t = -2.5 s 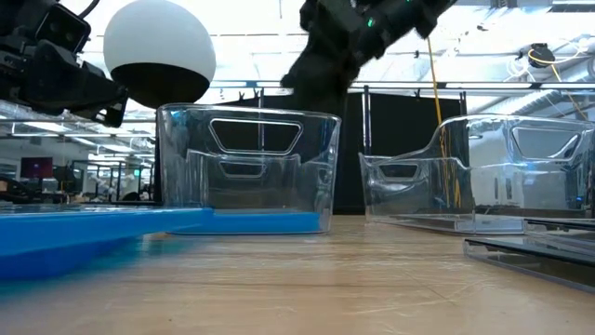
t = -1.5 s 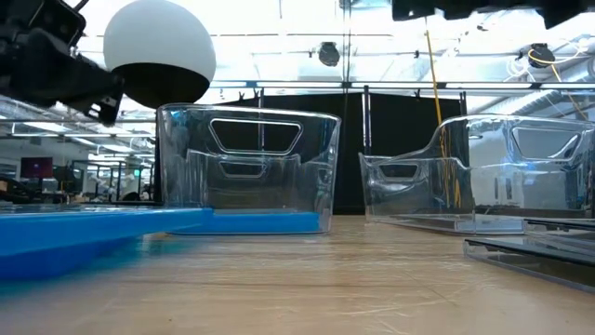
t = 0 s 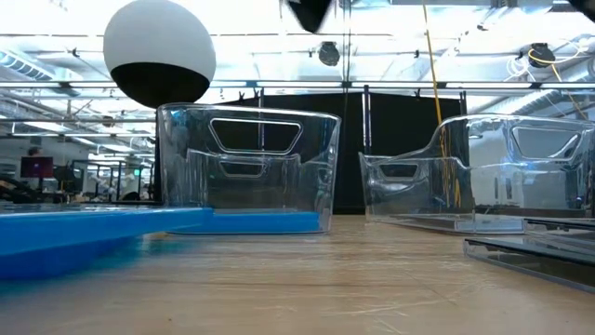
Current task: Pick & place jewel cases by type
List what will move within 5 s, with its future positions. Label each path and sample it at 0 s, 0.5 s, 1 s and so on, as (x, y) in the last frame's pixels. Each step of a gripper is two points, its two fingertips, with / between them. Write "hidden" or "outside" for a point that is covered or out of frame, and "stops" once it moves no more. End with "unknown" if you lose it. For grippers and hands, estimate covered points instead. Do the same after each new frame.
right gripper: (309, 30)/(316, 30) (513, 85)/(515, 58) (589, 135)/(593, 98) (589, 141)/(593, 104) (591, 104)/(593, 70) (593, 65)/(593, 36) (593, 111)/(593, 79) (593, 156)/(593, 121) (593, 141)/(593, 109) (593, 209)/(593, 177) (593, 230)/(593, 197)

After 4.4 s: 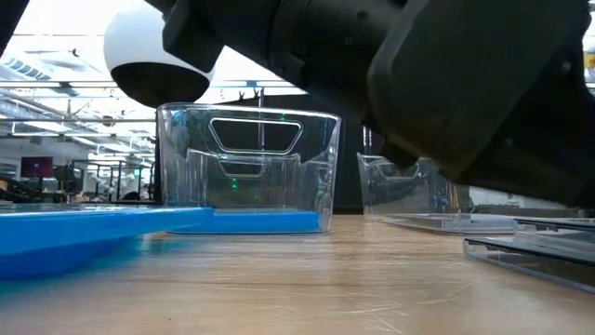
clear jewel case with grey insert: (573, 233) (570, 233) hidden hidden hidden (588, 232) stops
right gripper: (593, 205)/(593, 172) (593, 228)/(593, 195) (593, 236)/(593, 204) (593, 245)/(593, 212) (593, 247)/(593, 214) (593, 180)/(593, 147) (593, 101)/(593, 71) (593, 95)/(593, 63) (593, 95)/(593, 65) (593, 84)/(593, 54) (593, 112)/(593, 80)

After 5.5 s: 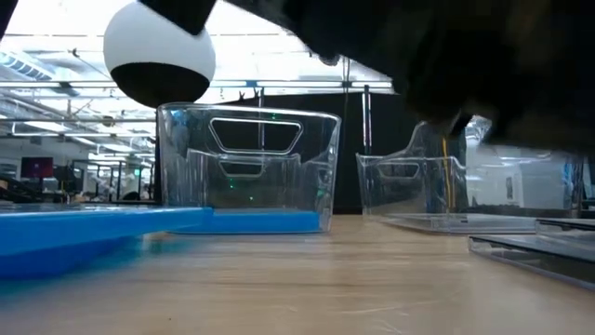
clear jewel case with grey insert: (582, 232) (578, 232) (565, 230) (560, 230) (547, 224) (548, 202) (544, 175) hidden hidden hidden (458, 101)
clear jewel case with black tray: (560, 258) (561, 257) (563, 254) (559, 250) (541, 247) (538, 220) (524, 196) (515, 239) (513, 248) stops
left gripper: outside outside outside outside outside outside outside (497, 128)/(534, 100) (467, 152)/(499, 128) (428, 181)/(455, 163) (396, 205)/(419, 191)
right gripper: (593, 151)/(593, 116) (593, 231)/(593, 195) (593, 234)/(593, 200) (593, 235)/(593, 205) (593, 233)/(593, 207) (593, 200)/(593, 175) (593, 61)/(593, 37) outside outside outside (506, 89)/(517, 90)

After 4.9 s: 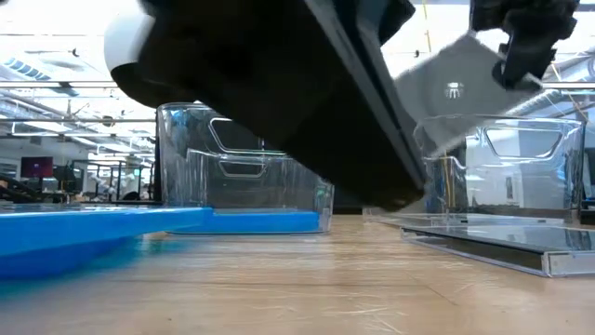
clear jewel case with grey insert: (460, 98) (450, 116) (440, 135) (430, 154) (437, 164) (444, 172) (454, 169) (464, 195) (469, 214) stops
clear plastic bin: (471, 176) (468, 176) (465, 175) (461, 175) (450, 174) (444, 174) (460, 174) (467, 174) stops
left gripper: (398, 205)/(420, 191) (391, 207)/(413, 194) (384, 210)/(405, 196) (377, 212)/(398, 199) (372, 214)/(393, 200) (371, 214)/(392, 199) (383, 208)/(405, 192) (391, 207)/(412, 192) (409, 185)/(431, 171) outside outside
right gripper: (509, 84)/(521, 86) (492, 109)/(503, 109) (475, 135)/(485, 132) (457, 160)/(467, 154) (456, 164)/(467, 152) (458, 166)/(469, 150) (471, 159)/(479, 146) (493, 161)/(488, 143) (451, 96)/(451, 81) outside outside

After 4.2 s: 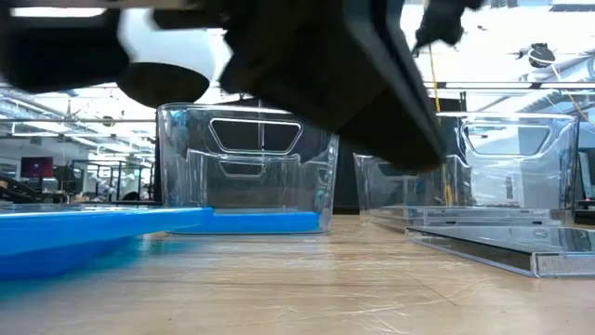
left gripper: (420, 169)/(443, 156) outside outside outside outside outside outside (0, 30)/(0, 14) outside (67, 36)/(53, 21) (81, 129)/(63, 105)

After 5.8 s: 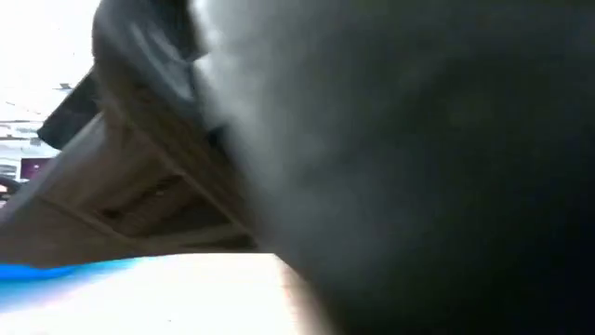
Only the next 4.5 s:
left gripper: (0, 257)/(0, 228) outside outside outside outside (0, 274)/(0, 244) outside outside outside outside

